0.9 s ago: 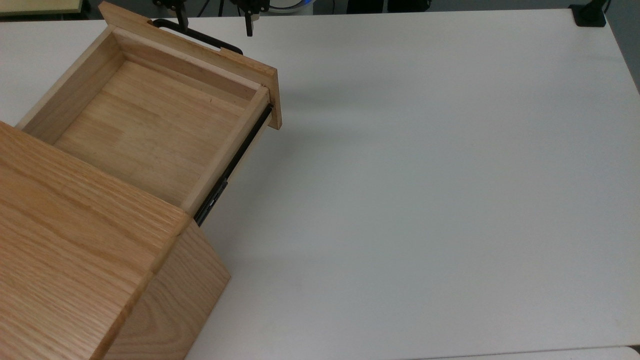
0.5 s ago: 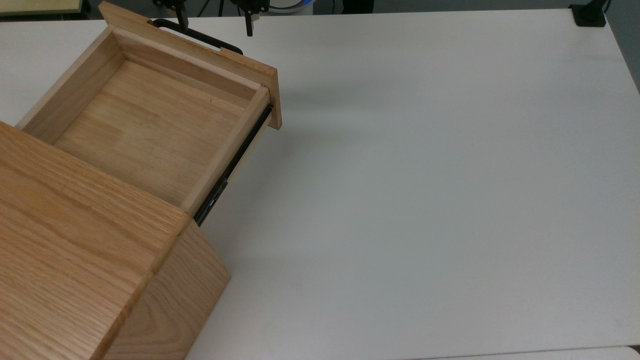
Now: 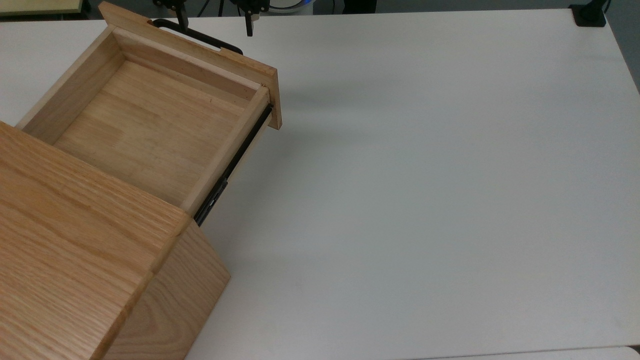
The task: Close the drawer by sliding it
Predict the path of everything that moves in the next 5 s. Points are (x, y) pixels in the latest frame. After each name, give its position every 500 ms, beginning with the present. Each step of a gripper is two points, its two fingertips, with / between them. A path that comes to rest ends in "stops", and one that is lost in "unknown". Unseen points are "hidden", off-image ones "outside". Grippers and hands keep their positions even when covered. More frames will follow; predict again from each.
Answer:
wooden drawer with black handle: (150, 120) (150, 120) (150, 120) (150, 120) (149, 122) (138, 137) (95, 192) (57, 239) (48, 254) (45, 258) (45, 258)
gripper: (188, 28)/(248, 33) (189, 14)/(247, 7) outside outside (221, 32)/(222, 33) (209, 58)/(209, 58) (173, 106)/(174, 106) (138, 153)/(139, 154) (124, 174)/(125, 174) (141, 141)/(143, 142) (194, 46)/(211, 54)

